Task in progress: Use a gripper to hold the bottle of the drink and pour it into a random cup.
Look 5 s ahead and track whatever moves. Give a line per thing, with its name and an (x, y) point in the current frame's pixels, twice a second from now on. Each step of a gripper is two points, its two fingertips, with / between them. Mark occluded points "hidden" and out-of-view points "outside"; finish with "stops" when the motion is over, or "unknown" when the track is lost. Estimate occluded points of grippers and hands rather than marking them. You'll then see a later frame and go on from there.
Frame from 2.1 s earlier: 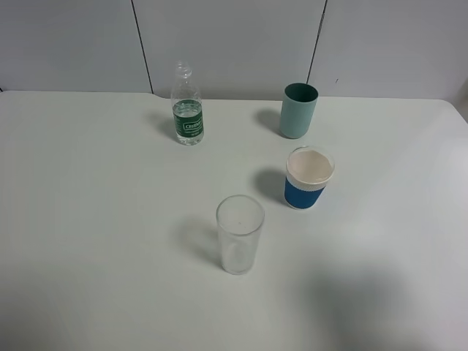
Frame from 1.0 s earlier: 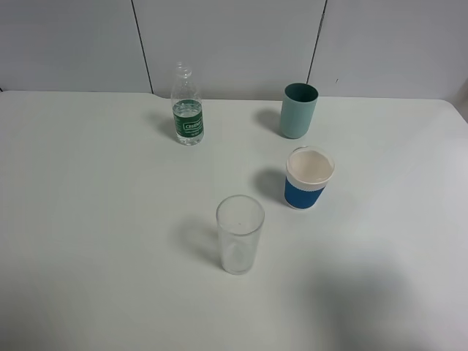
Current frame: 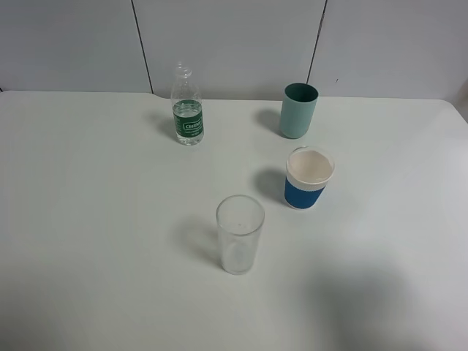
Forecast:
black robot gripper: outside outside outside outside outside outside (48, 151)/(9, 127) (97, 152)/(67, 126) (120, 145)/(91, 120) (142, 138)/(116, 114) (161, 134)/(135, 111)

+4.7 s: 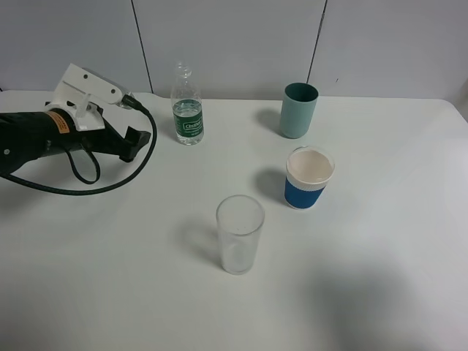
clear plastic bottle with green label: (187, 108) (187, 108) (187, 108) (187, 108) (187, 107) (186, 107) (189, 106) (198, 101) (208, 93) (218, 85) (226, 86)
black robot gripper: (150, 136)/(124, 112) (167, 133)/(141, 110) (185, 131)/(157, 109) (202, 128)/(173, 108) (203, 124)/(175, 109) (204, 121)/(176, 110) (207, 118)/(179, 110) (213, 115)/(185, 103) (218, 111)/(192, 91) (224, 106)/(199, 79) (230, 110)/(206, 78)

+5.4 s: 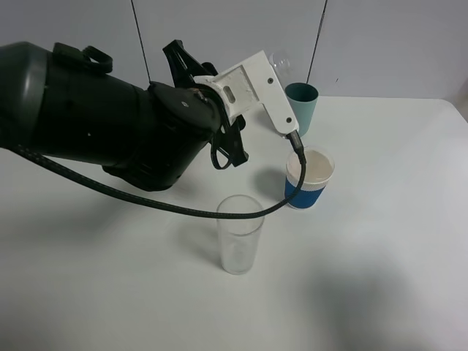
clear plastic bottle with green label: (230, 94) (242, 102) (247, 108) (248, 110) (244, 108) (249, 106) (251, 105) (251, 105) (250, 105) (250, 104) (255, 99)
black robot gripper: (234, 119)/(211, 86) (241, 125)/(223, 87) (241, 130)/(229, 90) (238, 131)/(230, 90) (230, 129)/(228, 87) (233, 125)/(233, 84) (234, 123)/(236, 82) (233, 123)/(237, 81) (233, 123)/(236, 82) (233, 123)/(236, 81) (236, 117)/(241, 76)

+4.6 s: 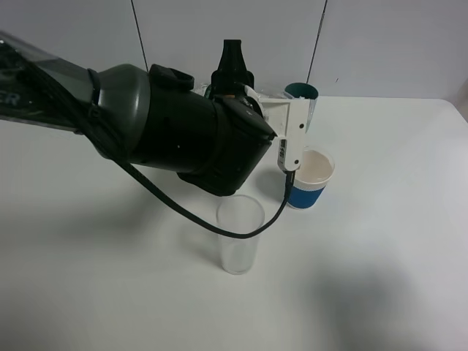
clear plastic bottle with green label: (252, 103) (256, 98) (257, 97) (256, 95) (256, 94) (255, 93) (255, 92) (254, 91) (253, 89) (252, 88) (250, 87)
black robot gripper: (233, 121)/(237, 80) (237, 116)/(242, 74) (238, 115)/(245, 73) (237, 112)/(245, 71) (235, 111)/(245, 69) (234, 110)/(244, 69) (234, 109)/(245, 68) (233, 107)/(244, 67) (231, 106)/(243, 65) (230, 104)/(243, 64) (228, 103)/(242, 62)

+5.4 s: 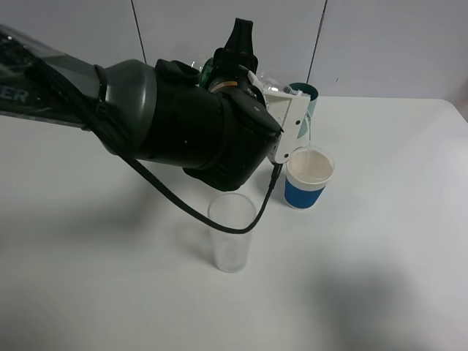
tall clear glass: (231, 232) (231, 232) (230, 232) (224, 231) (222, 231) (222, 231) (222, 231) (222, 231) (219, 230) stops
black robot gripper: (227, 102)/(241, 61) (227, 101)/(241, 61) (227, 101)/(241, 61) (225, 99)/(241, 60) (224, 98)/(241, 59) (224, 98)/(241, 59) (224, 98)/(241, 59) (224, 97)/(242, 58) (224, 94)/(243, 57) stops

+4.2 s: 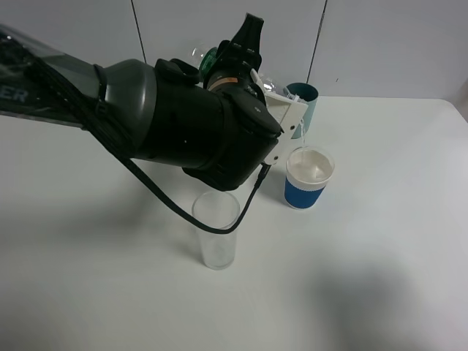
clear plastic bottle with green label: (246, 80) (247, 80) (247, 80) (247, 80) (247, 80) (255, 83) (257, 83) (262, 81) (262, 79) (263, 76) (263, 73)
black robot gripper: (224, 93)/(244, 56) (224, 93)/(245, 56) (224, 92)/(245, 56) (224, 92)/(245, 56) (224, 92)/(245, 56) (232, 96)/(253, 59) (233, 95)/(255, 59) (237, 93)/(261, 57) (237, 90)/(263, 56) (237, 86)/(264, 53) (237, 83)/(265, 50)

